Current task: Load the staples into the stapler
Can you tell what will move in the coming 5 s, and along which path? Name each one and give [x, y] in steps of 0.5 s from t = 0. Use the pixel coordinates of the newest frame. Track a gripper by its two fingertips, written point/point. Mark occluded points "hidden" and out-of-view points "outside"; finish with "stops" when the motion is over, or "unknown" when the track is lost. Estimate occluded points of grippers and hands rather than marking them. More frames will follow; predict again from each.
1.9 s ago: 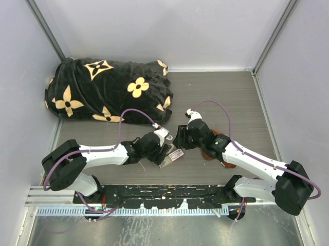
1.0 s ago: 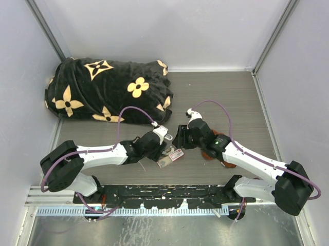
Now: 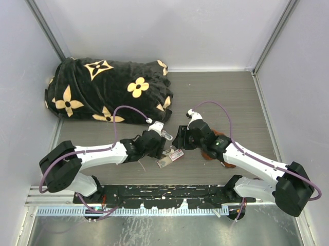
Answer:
robot's left gripper: [152, 147]/[162, 151] [151, 148]/[161, 151] [153, 148]/[161, 151] [153, 148]/[161, 150] [152, 147]/[159, 150] [150, 145]/[157, 148] [150, 145]/[156, 148] [153, 147]/[156, 148] [156, 149]/[156, 149] [154, 147]/[155, 147] [146, 152]/[152, 154]
robot's right gripper: [173, 143]/[181, 143] [172, 145]/[180, 144] [168, 150]/[176, 149] [168, 152]/[173, 152] [169, 151]/[173, 151] [169, 152]/[172, 152] [169, 152]/[172, 152] [169, 152]/[172, 152] [169, 152]/[172, 152] [169, 151]/[173, 151] [168, 150]/[179, 150]

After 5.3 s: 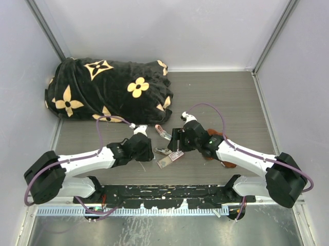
small silver staple strip: [155, 158] [156, 160] hidden hidden hidden [161, 153] [161, 151] [161, 147] [160, 146] stops
robot's left gripper: [148, 155]/[153, 155] [150, 156]/[154, 156] [151, 156]/[153, 156] [153, 157]/[153, 157] [156, 152]/[157, 152] [160, 152]/[160, 152] [160, 148]/[161, 149] [160, 144]/[160, 144] stops
robot's right gripper: [169, 147]/[180, 146] [170, 145]/[182, 144] [173, 148]/[184, 146] [174, 146]/[186, 144] [173, 140]/[183, 136] [163, 148]/[166, 142] [162, 154]/[161, 150] [162, 150]/[160, 147] [161, 148]/[159, 145] stops

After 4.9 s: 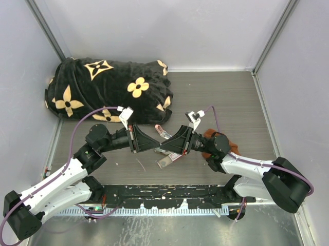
robot's left gripper: [160, 143]/[160, 144] [159, 143]/[159, 143] [159, 142]/[159, 143] [159, 143]/[159, 143] [158, 143]/[158, 143] [156, 142]/[157, 142] [156, 141]/[157, 143] [156, 142]/[157, 143] [157, 147]/[158, 147] [160, 152]/[161, 152] [149, 153]/[156, 155]
robot's right gripper: [160, 146]/[159, 145] [159, 146]/[159, 145] [159, 146]/[158, 144] [158, 145]/[157, 144] [158, 145]/[157, 144] [157, 145]/[157, 145] [157, 146]/[157, 146] [157, 147]/[157, 146] [159, 147]/[159, 147] [160, 150]/[160, 149] [165, 156]/[171, 154]

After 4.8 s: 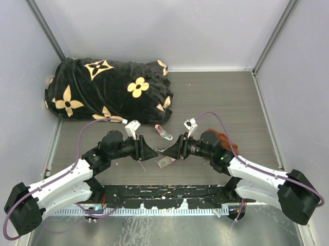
small silver staple strip: hidden hidden [179, 196] hidden hidden hidden hidden hidden [152, 180] stops
robot's left gripper: [153, 152]/[158, 154] [139, 143]/[152, 145] [124, 132]/[140, 136] [123, 133]/[140, 137] [123, 133]/[139, 137] [123, 133]/[139, 137] [123, 133]/[139, 137] [125, 134]/[141, 137] [133, 134]/[147, 135] [131, 141]/[144, 141] [132, 140]/[144, 140]
robot's right gripper: [163, 152]/[167, 150] [171, 180]/[181, 178] [176, 191]/[186, 192] [174, 193]/[182, 195] [176, 195]/[183, 196] [177, 195]/[183, 196] [177, 195]/[182, 196] [170, 183]/[174, 183] [172, 156]/[175, 156] [159, 163]/[164, 161] [163, 162]/[167, 161]

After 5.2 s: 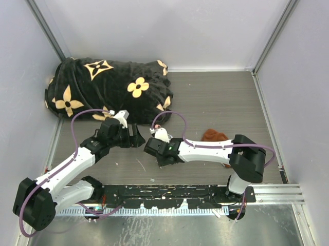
small silver staple strip: [152, 180] [152, 180] [152, 180] hidden hidden hidden hidden [146, 128] stops
robot's left gripper: [132, 140]/[144, 140] [133, 142]/[145, 142] [132, 143]/[145, 142] [131, 144]/[143, 142] [129, 145]/[142, 143] [128, 144]/[140, 142] [134, 140]/[143, 139] [144, 134]/[146, 135] [147, 130]/[147, 131] stops
robot's right gripper: [162, 161]/[166, 160] [162, 162]/[166, 160] [154, 172]/[159, 168] [150, 182]/[156, 175] [150, 181]/[154, 176] [151, 174]/[153, 172] [152, 138]/[154, 137] [147, 124]/[147, 124] [146, 125]/[146, 125] stops

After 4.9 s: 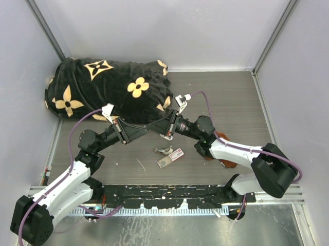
small silver staple strip: [146, 128] [148, 132] [147, 136] hidden hidden hidden hidden hidden hidden [163, 146] [167, 143]
robot's left gripper: [148, 130]/[148, 130] [149, 134]/[149, 134] [149, 142]/[149, 142] [154, 154]/[155, 156] [155, 156]/[155, 159] [155, 158]/[156, 160] [155, 158]/[156, 160] [153, 154]/[157, 164] [144, 141]/[154, 154] [150, 137]/[162, 141] [156, 140]/[166, 142]
robot's right gripper: [146, 127]/[146, 126] [148, 130]/[152, 126] [155, 133]/[165, 125] [160, 141]/[170, 133] [158, 153]/[161, 152] [155, 155]/[158, 155] [156, 156]/[157, 155] [156, 155]/[157, 155] [159, 150]/[159, 150] [166, 141]/[167, 141] [169, 140]/[170, 140]

